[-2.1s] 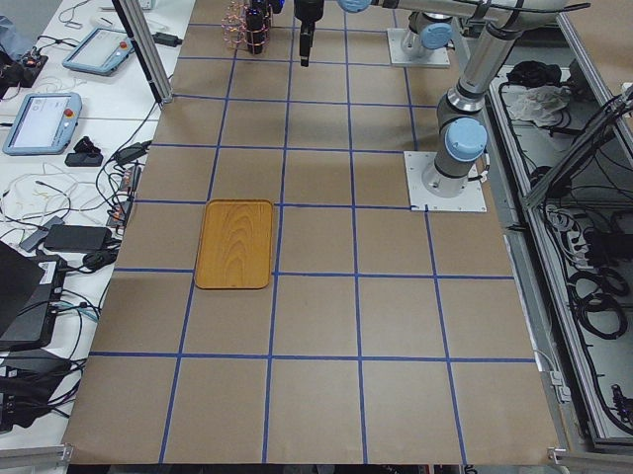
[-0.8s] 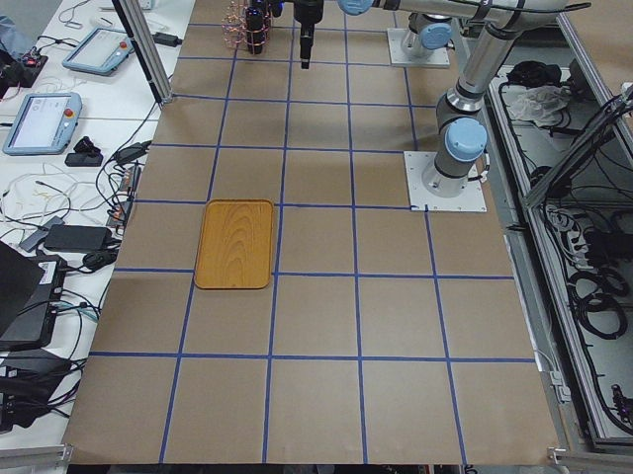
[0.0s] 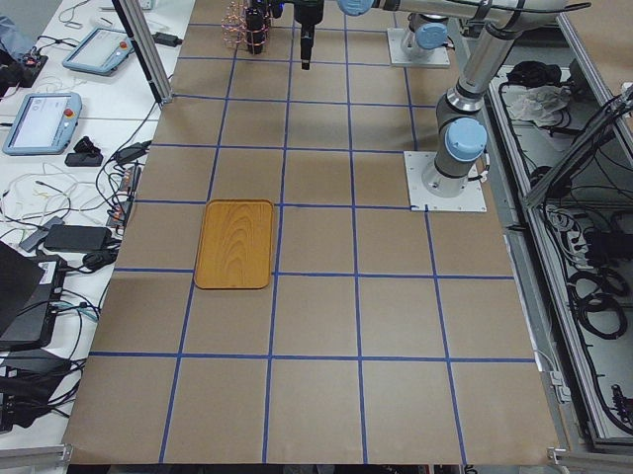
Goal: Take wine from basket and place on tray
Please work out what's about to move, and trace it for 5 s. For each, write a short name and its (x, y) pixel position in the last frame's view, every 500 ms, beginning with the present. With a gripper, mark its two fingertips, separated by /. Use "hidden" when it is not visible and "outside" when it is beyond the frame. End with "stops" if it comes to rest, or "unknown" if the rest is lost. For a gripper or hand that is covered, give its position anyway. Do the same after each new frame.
dark wine bottle: (258, 17) (258, 17) (258, 17) (258, 17) (258, 17) (258, 15) (258, 12) (259, 5) (266, 7) (276, 14) (286, 24)

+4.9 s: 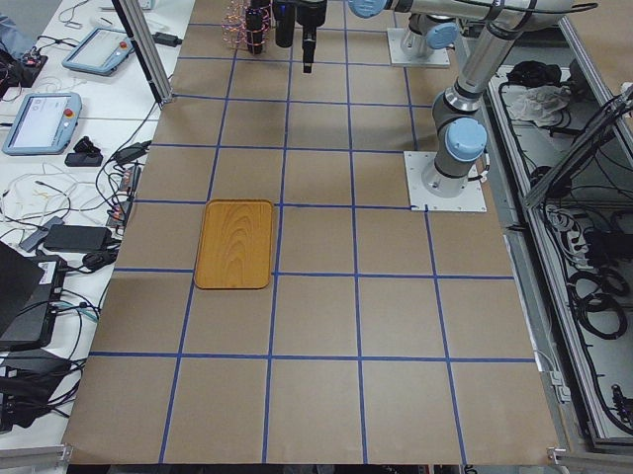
dark wine bottle: (285, 21) (295, 46) (306, 71) (316, 96) (318, 101) (319, 103) stops
robot's left gripper: (307, 73)/(308, 54) (307, 73)/(308, 54) (307, 73)/(308, 54) (307, 73)/(308, 54) (307, 74)/(308, 54) (307, 74)/(309, 54) (308, 73)/(309, 54) (310, 76)/(310, 56) (316, 72)/(316, 54) (320, 79)/(321, 61) (322, 83)/(323, 66)
robot's right gripper: outside (308, 28)/(310, 23) (316, 59)/(318, 54) (325, 73)/(327, 68) (329, 77)/(331, 72) (327, 76)/(332, 65) (320, 58)/(325, 44) (298, 20)/(301, 5) outside outside outside

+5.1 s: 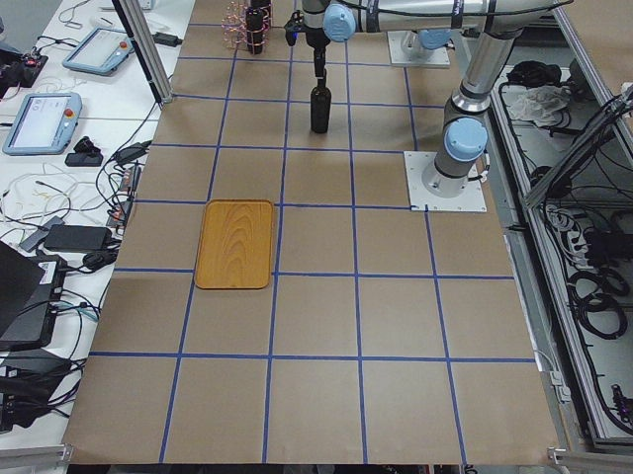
dark wine bottle: (320, 106) (320, 106) (319, 104) (315, 101) (312, 100) (295, 124) (277, 148) (259, 178) (240, 209) (231, 224) (229, 228)
robot's left gripper: (322, 83)/(323, 66) (322, 83)/(324, 68) (323, 81)/(324, 72) (323, 79)/(324, 73) (316, 71)/(317, 65) (297, 87)/(299, 80) (277, 122)/(278, 114) (248, 154)/(249, 145) (228, 182)/(230, 173) (226, 206)/(228, 196) (225, 210)/(227, 200)

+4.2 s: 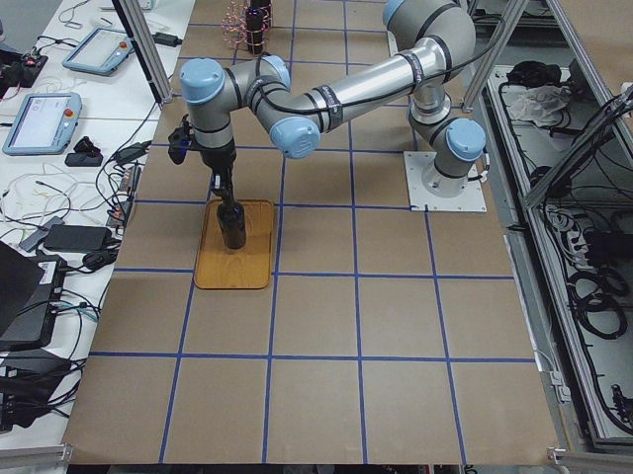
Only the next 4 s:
robot's left gripper: (227, 198)/(229, 188) (226, 208)/(227, 198) (225, 210)/(227, 200) (223, 214)/(226, 192) (230, 201)/(234, 173) (248, 143)/(253, 120) (273, 88)/(277, 67) (287, 72)/(291, 52) (295, 71)/(298, 50)

